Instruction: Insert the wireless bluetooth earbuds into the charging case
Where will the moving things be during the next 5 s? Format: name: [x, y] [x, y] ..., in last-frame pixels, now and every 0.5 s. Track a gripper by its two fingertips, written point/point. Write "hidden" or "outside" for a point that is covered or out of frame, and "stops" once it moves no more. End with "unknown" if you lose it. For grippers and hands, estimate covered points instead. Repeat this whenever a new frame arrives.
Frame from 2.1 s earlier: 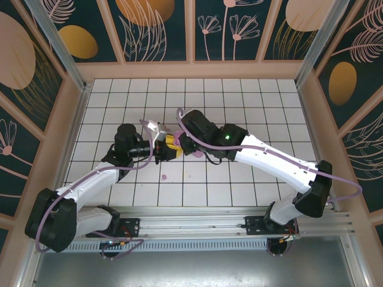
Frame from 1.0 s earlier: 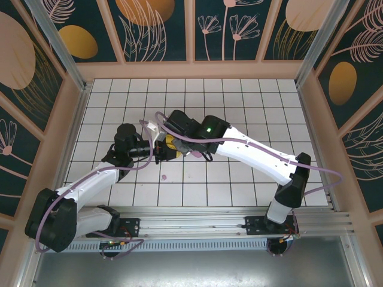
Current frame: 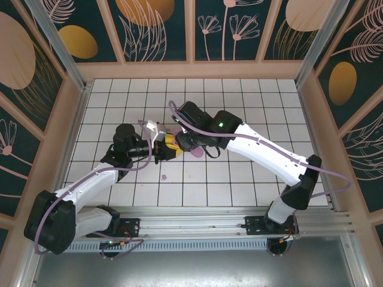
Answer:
purple charging case: [180, 139] [180, 139] [181, 140] [180, 139] [181, 139] [181, 139] [174, 133] [148, 127] [143, 132] [142, 133] [146, 133]
robot's left gripper: [181, 142]/[182, 148] [181, 140]/[182, 146] [181, 139]/[182, 145] [181, 140]/[182, 145] [180, 138]/[181, 143] [181, 139]/[182, 145] [176, 134]/[179, 140] [146, 127]/[152, 131] [141, 132]/[147, 136] stops
robot's right gripper: [182, 141]/[189, 137] [190, 135]/[197, 133] [186, 137]/[192, 135] [186, 143]/[195, 140] [185, 138]/[194, 136] [191, 132]/[200, 130] [195, 155]/[203, 154] [179, 166]/[184, 167] [161, 170]/[167, 170] [161, 175]/[166, 174] [162, 176]/[168, 176]

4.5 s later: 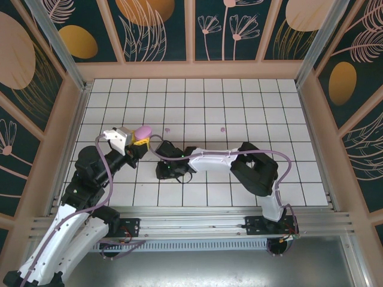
purple charging case: [142, 133] [146, 133] [150, 132] [155, 132] [163, 134] [172, 135] [174, 136] stops
robot's left gripper: [141, 133]/[147, 137] [140, 133]/[147, 137] [140, 133]/[147, 137] [154, 133]/[159, 138] [169, 136]/[172, 142] [173, 136]/[176, 142] [173, 136]/[176, 142] [175, 141]/[178, 147] stops
robot's right gripper: [161, 175]/[166, 174] [162, 176]/[168, 176] [164, 176]/[166, 176] [176, 160]/[178, 160] [184, 149]/[186, 148] [180, 142]/[182, 142] [180, 142]/[182, 142] [182, 136]/[184, 135] [179, 135]/[181, 135] [174, 137]/[176, 137] [173, 139]/[176, 138]

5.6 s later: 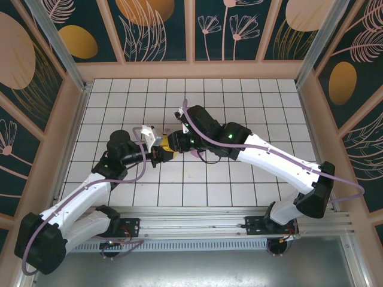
robot's right gripper: [171, 141]/[177, 140] [172, 140]/[177, 139] [173, 140]/[179, 139] [172, 139]/[179, 138] [172, 137]/[176, 136] [174, 136]/[176, 136] [177, 136]/[177, 136] [176, 136]/[176, 136] [176, 136]/[176, 136] [180, 135]/[180, 135] [176, 137]/[177, 137]

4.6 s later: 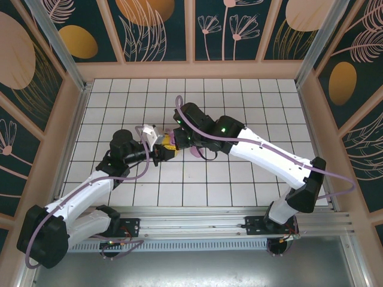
purple charging case: [176, 139] hidden hidden [177, 140] [176, 138] [175, 138] [176, 138] [183, 129] [187, 127] stops
robot's left gripper: [177, 140]/[179, 146] [177, 141]/[180, 147] [177, 142]/[180, 148] [176, 140]/[179, 145] [174, 137]/[177, 142] [173, 138]/[177, 143] [174, 139]/[178, 144] [181, 130]/[185, 135] [185, 127]/[189, 131] stops
robot's right gripper: [180, 135]/[180, 135] [174, 138]/[176, 137] [174, 139]/[176, 138] [186, 135]/[187, 135] [216, 140]/[217, 140] [230, 161]/[231, 161] [237, 126]/[241, 127] [269, 98]/[275, 102] [276, 95]/[282, 99] [276, 101]/[282, 104] [276, 102]/[278, 103]

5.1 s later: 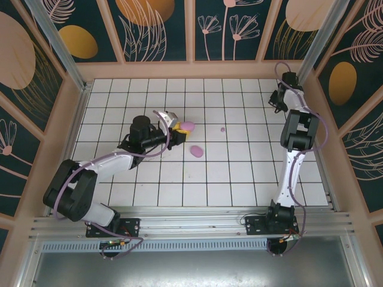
purple charging case: [187, 126] [183, 133] [179, 141] stops
robot's left gripper: [185, 127]/[189, 131] [181, 134]/[184, 139] [177, 141]/[180, 146] [176, 140]/[180, 145] [175, 140]/[179, 145] [175, 140]/[179, 145] [175, 140]/[178, 145] [175, 140]/[178, 145] [176, 142]/[179, 147] [179, 141]/[182, 147] [179, 140]/[181, 145]
robot's right gripper: [275, 105]/[276, 106] [248, 126]/[249, 127] [226, 167]/[227, 167] [228, 168]/[230, 169] [227, 165]/[232, 167] [226, 167]/[232, 167] [226, 170]/[232, 170] [227, 171]/[231, 171] [214, 154]/[215, 154] [189, 147]/[190, 147] [185, 146]/[186, 146]

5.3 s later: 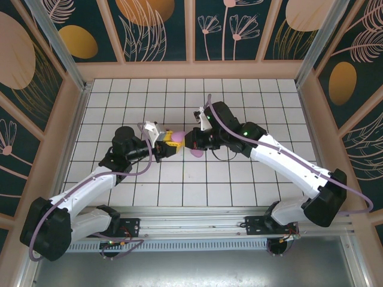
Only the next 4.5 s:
robot's right gripper: [185, 142]/[185, 142] [187, 133]/[188, 134] [181, 137]/[182, 137] [179, 139]/[179, 139] [178, 137]/[179, 137] [176, 137]/[178, 137] [175, 138]/[178, 138] [175, 139]/[179, 139] [177, 138]/[183, 138] [179, 138]/[184, 138]

